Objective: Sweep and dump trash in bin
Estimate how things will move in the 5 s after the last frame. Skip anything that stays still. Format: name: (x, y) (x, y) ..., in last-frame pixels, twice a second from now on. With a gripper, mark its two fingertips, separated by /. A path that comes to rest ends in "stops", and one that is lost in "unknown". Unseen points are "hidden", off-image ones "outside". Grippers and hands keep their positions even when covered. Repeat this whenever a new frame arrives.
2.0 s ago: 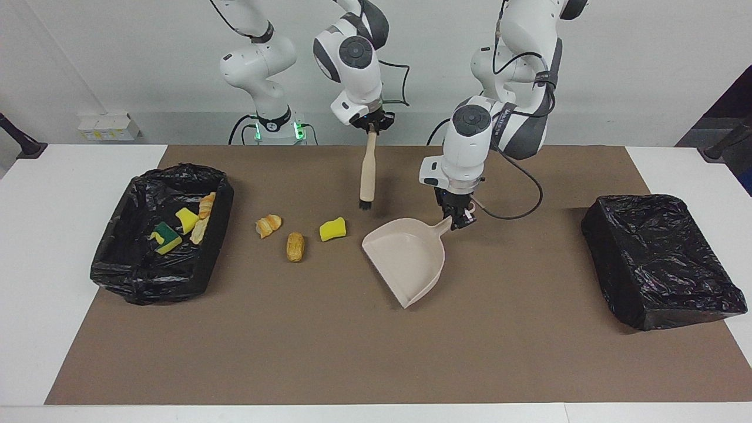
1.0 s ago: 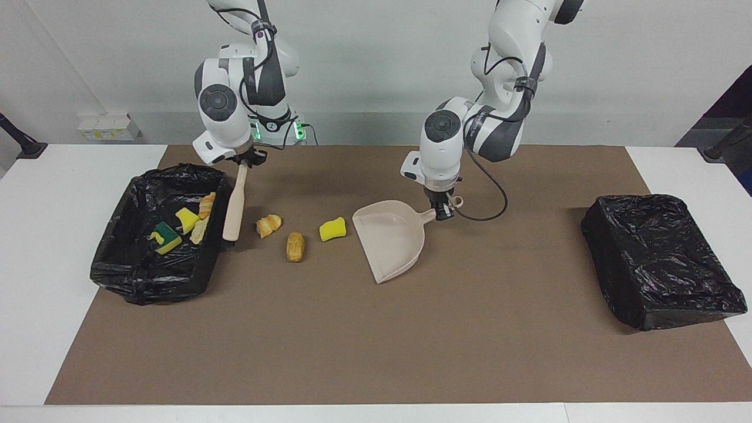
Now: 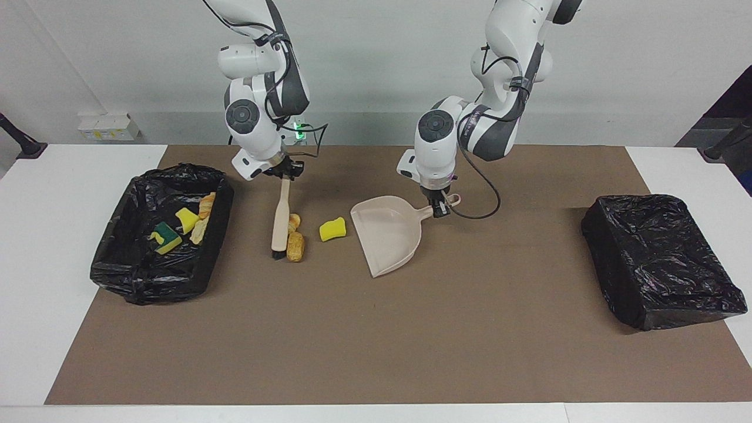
beige hand brush: (282, 216) (347, 216) (363, 215) (330, 210) (329, 213) (372, 218) (374, 211) (350, 193) (365, 189) (387, 188) (394, 193)
beige dustpan: (390, 231) (391, 231) (391, 231) (394, 231) (395, 230) (396, 230) (399, 228) (429, 229) (475, 228) (541, 227) (628, 213)
yellow sponge piece: (333, 229) (368, 221) (381, 220) (385, 219) (387, 219) (398, 217) (403, 215) (433, 215) (477, 214) (539, 212) (621, 197)
small striped croissant: (291, 224) (343, 224) (344, 226) (346, 226) (348, 227) (384, 229) (392, 227) (419, 228) (463, 227) (527, 226) (611, 212)
golden bread roll: (295, 247) (361, 249) (370, 252) (363, 252) (360, 251) (395, 245) (402, 243) (430, 245) (477, 246) (548, 246) (642, 228)
robot's left gripper: (433, 207)/(437, 215) (434, 206)/(438, 215) (434, 206)/(438, 215) (437, 208)/(441, 216) (439, 208)/(443, 217) (440, 208)/(444, 217) (444, 210)/(447, 218) (479, 211)/(482, 220) (543, 210)/(548, 220) (630, 199)/(638, 208) (722, 181)/(733, 189)
robot's right gripper: (301, 178)/(310, 178) (344, 178)/(352, 177) (369, 176)/(377, 174) (309, 165)/(317, 165) (321, 177)/(330, 177) (369, 183)/(376, 181) (372, 177)/(380, 175) (342, 154)/(350, 152) (370, 151)/(378, 150) (389, 157)/(397, 157) (392, 161)/(400, 160)

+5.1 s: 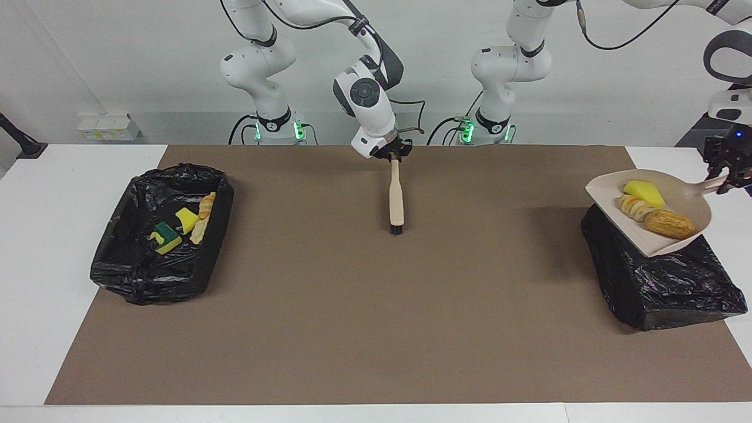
beige dustpan: (652, 209) (706, 235) (708, 238) (714, 218) (689, 213) (608, 236) (497, 273) (446, 290) (412, 300) (397, 305) (395, 305)
yellow sponge piece: (644, 193) (696, 214) (688, 218) (662, 225) hidden hidden (656, 227) stops
small striped croissant: (635, 208) (683, 231) (672, 234) (636, 242) (627, 244) stops
golden bread roll: (669, 223) (713, 250) (697, 254) (655, 276) (645, 282) stops
robot's left gripper: (745, 184)/outside outside outside outside (748, 175)/outside (636, 205)/(644, 216) (527, 226)/(537, 234) (455, 234)/(466, 238) (410, 247)/(422, 248) (397, 254)/(408, 255) (402, 243)/(436, 247)
robot's right gripper: (392, 161)/(399, 160) (376, 169)/(402, 166) (352, 182)/(381, 179) (289, 183)/(322, 186) (199, 171)/(236, 174) (172, 147)/(212, 149) (160, 147)/(200, 149) (162, 145)/(202, 147) (157, 141)/(200, 139) stops

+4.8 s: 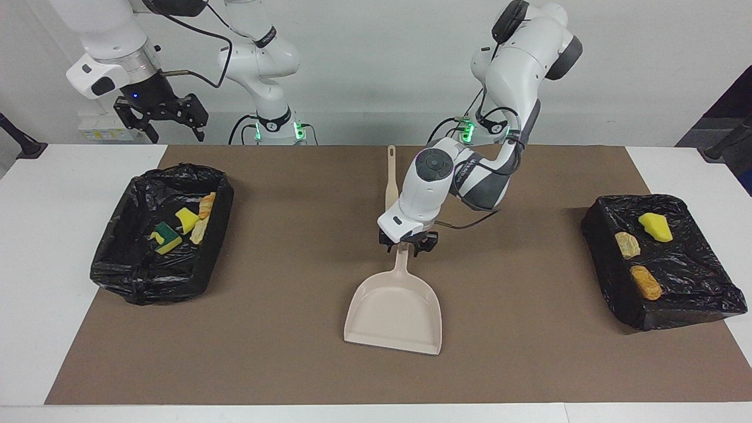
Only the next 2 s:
robot's left gripper: (391, 250)/(415, 254) (445, 233)/(480, 231) (512, 197)/(552, 199) (556, 165)/(598, 169) (562, 157)/(605, 162)

